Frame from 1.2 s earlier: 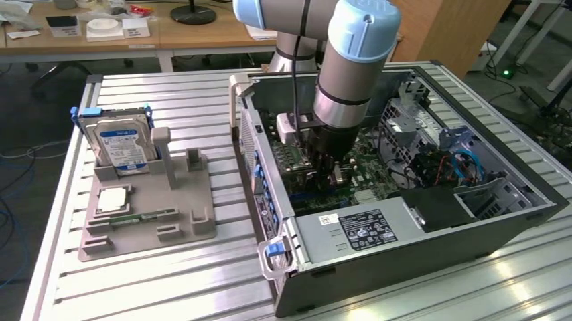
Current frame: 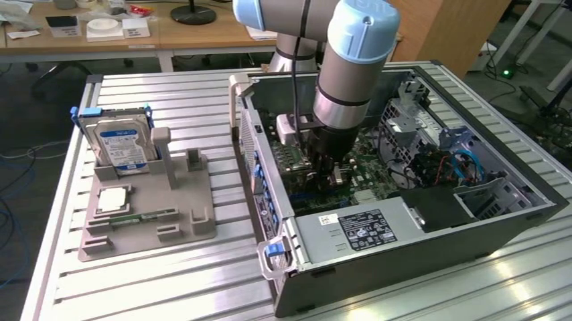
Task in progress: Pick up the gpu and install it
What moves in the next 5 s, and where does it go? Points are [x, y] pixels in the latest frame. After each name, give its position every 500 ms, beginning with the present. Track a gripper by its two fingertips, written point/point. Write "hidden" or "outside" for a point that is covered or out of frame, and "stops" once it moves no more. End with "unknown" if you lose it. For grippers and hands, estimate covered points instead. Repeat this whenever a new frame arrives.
gripper: [314, 185]/[317, 193] [315, 185]/[318, 193] [315, 185]/[318, 193] [315, 186]/[317, 194] [314, 188]/[317, 196] [314, 188]/[317, 196] [314, 186]/[318, 196] [316, 182]/[320, 192] [318, 178]/[322, 188] [320, 173]/[324, 183] [322, 168]/[326, 179]

